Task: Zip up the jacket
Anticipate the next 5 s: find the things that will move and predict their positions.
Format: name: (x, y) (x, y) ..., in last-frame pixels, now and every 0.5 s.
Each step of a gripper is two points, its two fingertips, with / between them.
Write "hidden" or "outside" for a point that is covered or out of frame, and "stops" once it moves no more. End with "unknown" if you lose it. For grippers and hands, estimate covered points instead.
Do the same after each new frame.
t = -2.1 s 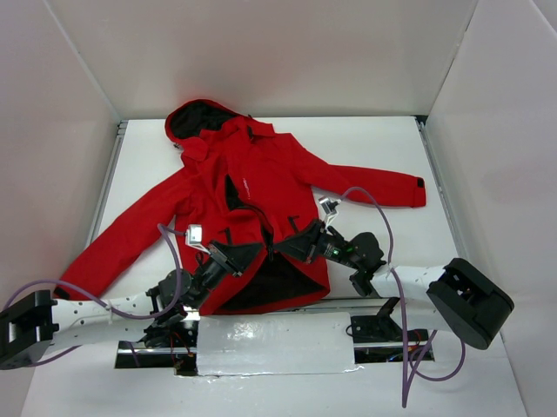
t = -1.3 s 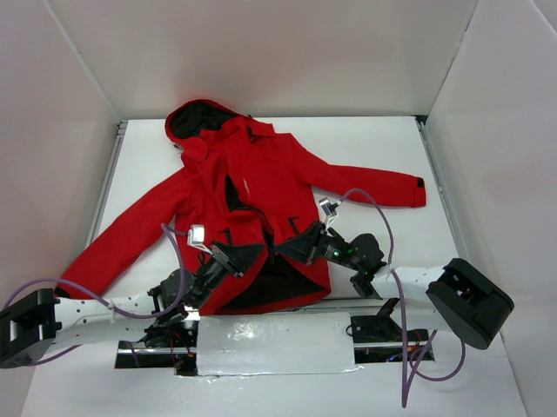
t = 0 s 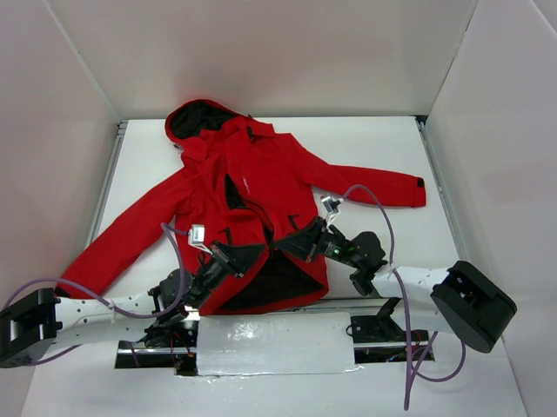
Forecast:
left gripper: (265, 245)/(265, 248) (264, 244)/(265, 247) (266, 244)/(267, 246) (269, 244)/(270, 247) (274, 247)/(274, 249) (277, 254)/(277, 257) (281, 269)/(281, 272) (281, 268)/(281, 271) (283, 269)/(283, 272) (284, 272)/(284, 275) (284, 275)/(284, 278)
right gripper: (273, 242)/(274, 245) (272, 240)/(273, 243) (271, 238)/(272, 241) (272, 238)/(273, 240) (275, 239)/(276, 242) (277, 245)/(278, 247) (283, 261)/(284, 264) (283, 259)/(284, 262) (281, 254)/(283, 258) (281, 245)/(285, 250) (280, 241)/(287, 246)

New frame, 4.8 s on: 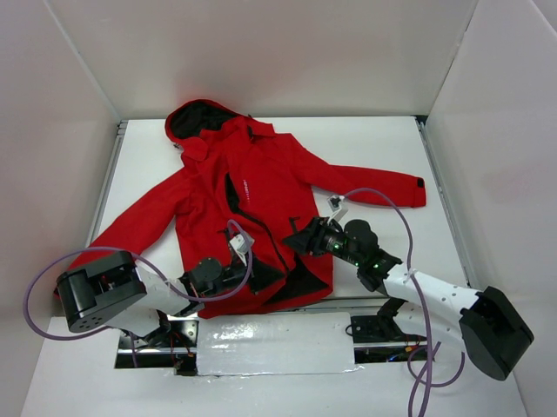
right gripper: (282, 239)/(286, 245) (279, 243)/(287, 248) (289, 261)/(297, 263) (289, 281)/(296, 282) (287, 286)/(292, 289) (285, 286)/(289, 289) (283, 287)/(287, 291) (284, 288)/(286, 291) (285, 288)/(286, 291) (288, 290)/(289, 293) (288, 283)/(289, 285)

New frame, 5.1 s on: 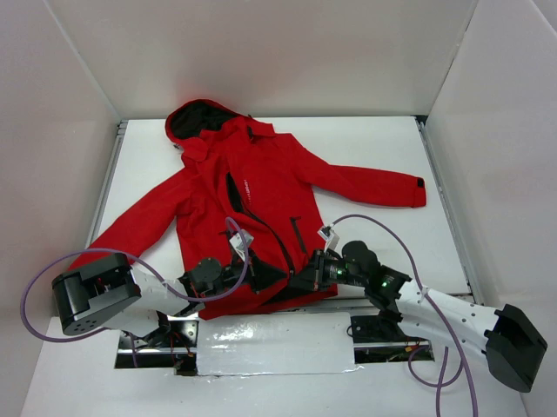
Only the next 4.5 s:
red hooded jacket: (242, 209) (242, 209) (243, 209) (246, 210) (252, 210) (286, 204) (297, 195) (295, 199) stops
left gripper: (287, 274)/(287, 276) (288, 274)/(288, 276) (287, 273)/(287, 275) (288, 283)/(288, 286) (286, 295)/(286, 297) (287, 297)/(287, 300) (292, 291)/(292, 294) (254, 234)/(272, 253) (160, 190)/(179, 207) (94, 208)/(117, 219)
right gripper: (288, 281)/(289, 284) (288, 275)/(289, 278) (286, 270)/(287, 273) (270, 227)/(271, 229) (260, 164)/(261, 167) (303, 104)/(304, 107) (320, 82)/(321, 85) (321, 68)/(331, 86) (346, 156)/(360, 183) (394, 221)/(404, 256)

